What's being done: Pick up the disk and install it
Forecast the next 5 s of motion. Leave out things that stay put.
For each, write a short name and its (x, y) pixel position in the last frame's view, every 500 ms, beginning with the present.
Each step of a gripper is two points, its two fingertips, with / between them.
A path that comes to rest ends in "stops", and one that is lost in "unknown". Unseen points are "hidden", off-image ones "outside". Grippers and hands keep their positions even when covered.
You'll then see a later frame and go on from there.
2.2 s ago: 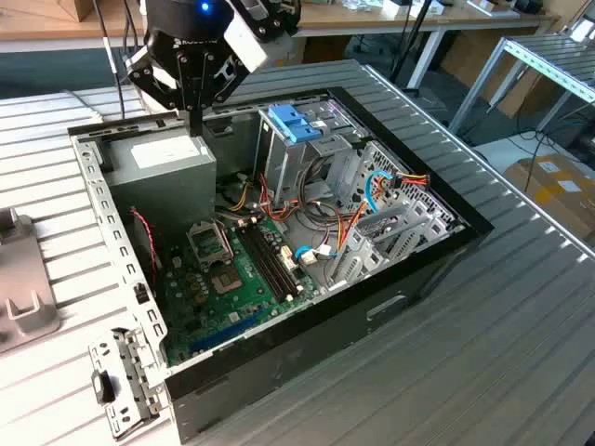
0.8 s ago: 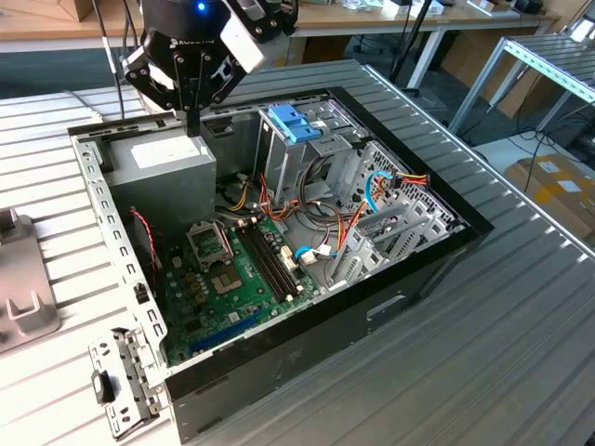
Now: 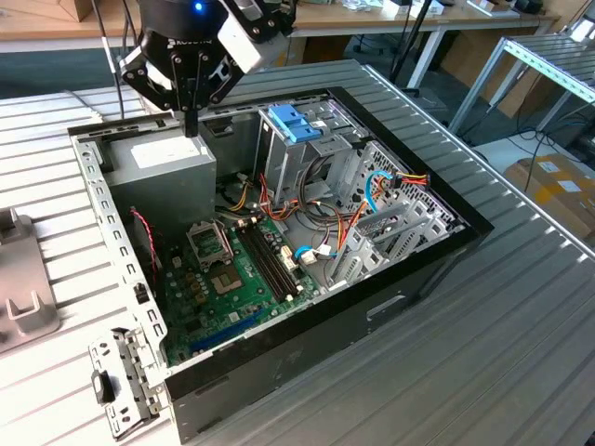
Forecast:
gripper: (194, 135)/(193, 135) (192, 135)/(192, 135) (191, 135)/(191, 135) (190, 135)/(190, 135) (189, 136)/(189, 136) (187, 136)/(187, 136) (186, 136)/(186, 136) (184, 137)/(184, 137) stops

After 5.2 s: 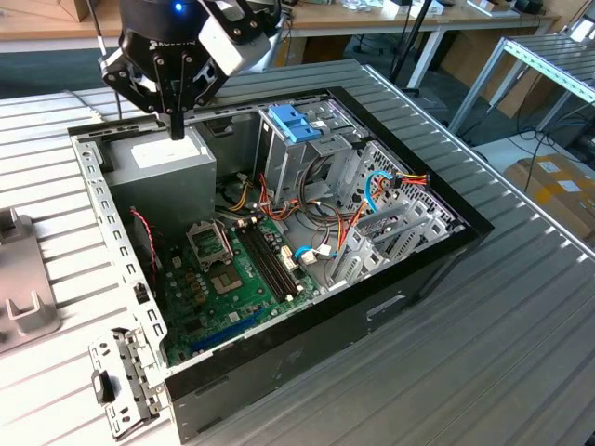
gripper: (180, 137)/(180, 138) (179, 138)/(179, 138) (178, 138)/(178, 138) (177, 138)/(176, 138) (175, 139)/(175, 139) (174, 139)/(173, 139) (172, 139)/(172, 139) (171, 139)/(170, 140) stops

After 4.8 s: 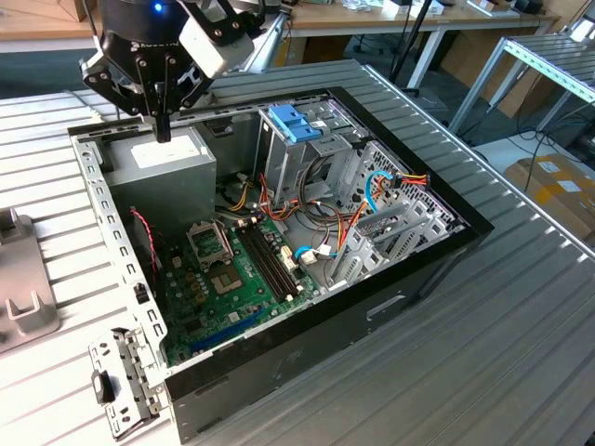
gripper: (167, 140)/(167, 140) (166, 141)/(165, 141) (164, 141)/(164, 141) (162, 141)/(162, 141) (160, 142)/(160, 142) (159, 142)/(158, 142) (157, 142)/(157, 142) (156, 143)/(155, 143) stops

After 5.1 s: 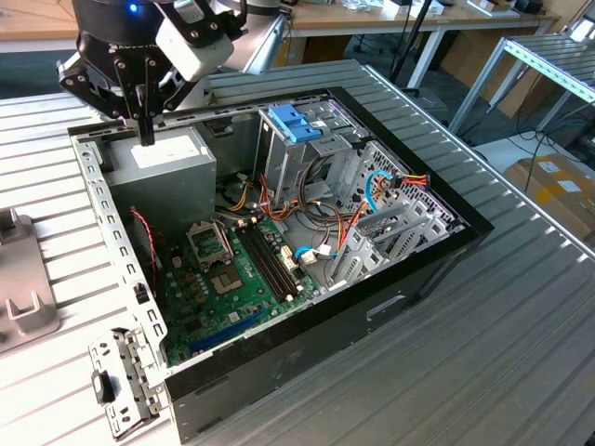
gripper: (151, 144)/(151, 144) (150, 144)/(149, 144) (148, 144)/(148, 144) (147, 145)/(146, 145) (145, 145)/(144, 145) (143, 145)/(142, 146) (140, 146)/(139, 146) (137, 147)/(137, 147) (134, 147)/(133, 147) (132, 148)/(131, 148) (129, 148)/(128, 149)

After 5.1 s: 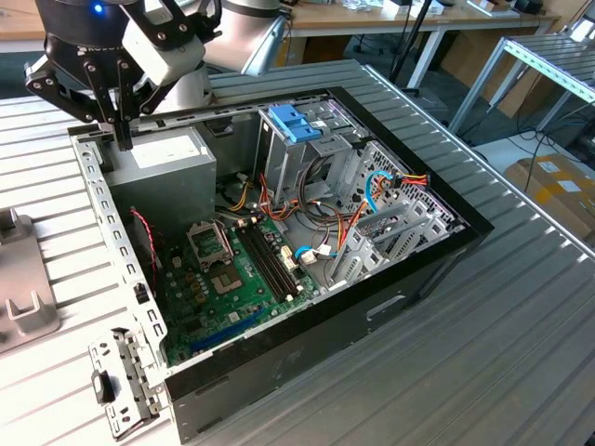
gripper: (129, 148)/(128, 149) (127, 149)/(126, 149) (125, 149)/(124, 149) (123, 150)/(122, 150) (120, 150)/(120, 150) (118, 151)/(118, 151) (116, 151)/(115, 151) (113, 152)/(113, 152) (111, 152)/(110, 152) (108, 153)/(107, 153) (104, 154)/(104, 154)

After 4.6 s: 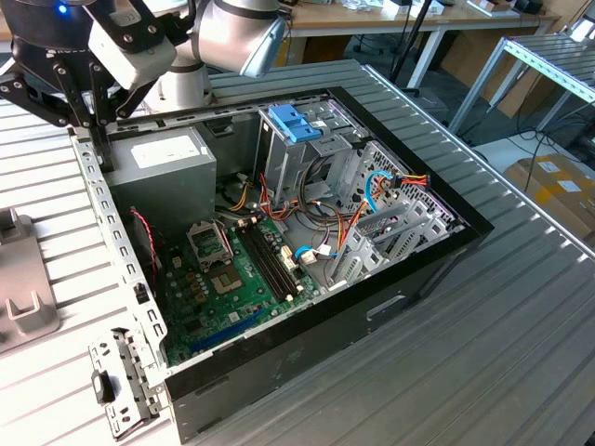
gripper: (107, 153)/(107, 153) (104, 154)/(103, 154) (102, 154)/(101, 154) (99, 155)/(99, 155) (97, 155)/(96, 155) (95, 156)/(94, 156) (92, 156)/(92, 156) (90, 157)/(89, 157) (88, 157)/(87, 157) stops

